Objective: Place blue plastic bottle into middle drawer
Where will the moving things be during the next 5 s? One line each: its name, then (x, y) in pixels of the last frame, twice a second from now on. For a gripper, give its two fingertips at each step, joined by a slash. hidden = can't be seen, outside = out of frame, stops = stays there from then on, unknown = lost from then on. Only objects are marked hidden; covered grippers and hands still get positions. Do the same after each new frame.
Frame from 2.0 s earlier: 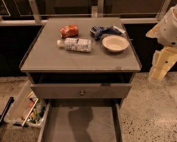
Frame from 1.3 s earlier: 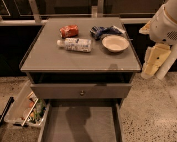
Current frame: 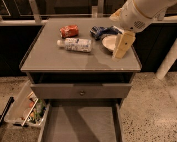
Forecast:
robot gripper with yellow fingers: (115, 59)/(110, 18) (107, 59)/(100, 20) (96, 59)/(89, 22) (85, 57)/(79, 25) (79, 55)/(74, 27) (78, 52)/(78, 27) (80, 51)/(82, 27) (81, 53)/(82, 29) (82, 54)/(82, 30) (81, 56)/(82, 33) (80, 53)/(80, 37)

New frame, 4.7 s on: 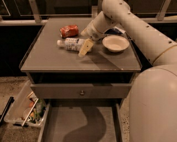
clear plastic bottle with blue and white label: (75, 45) (74, 45) (74, 45) (73, 46) (73, 46) (78, 46) (93, 49) (99, 61) (100, 77) (100, 87) (96, 93)
robot gripper with yellow fingers: (81, 55)/(81, 34) (79, 51)/(80, 38) (79, 50)/(79, 39) (78, 50)/(78, 39) (79, 51)/(78, 39) (85, 52)/(83, 38) (100, 56)/(98, 40) (105, 70)/(104, 53) (106, 86)/(106, 69) (106, 96)/(107, 80) (102, 103)/(103, 86)

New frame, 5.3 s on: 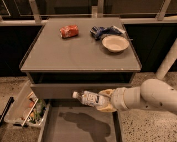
clear plastic bottle with blue and white label: (92, 99) (90, 107) (91, 111) (91, 112) (90, 113) (88, 114) (86, 115) (85, 118) (84, 120) stops
robot gripper with yellow fingers: (97, 109)/(99, 93) (95, 116)/(98, 101) (95, 121)/(98, 106) (95, 121)/(98, 107) (94, 122)/(96, 108) (92, 123)/(94, 109) (90, 123)/(92, 110) (89, 125)/(91, 113) (88, 127)/(89, 115) stops

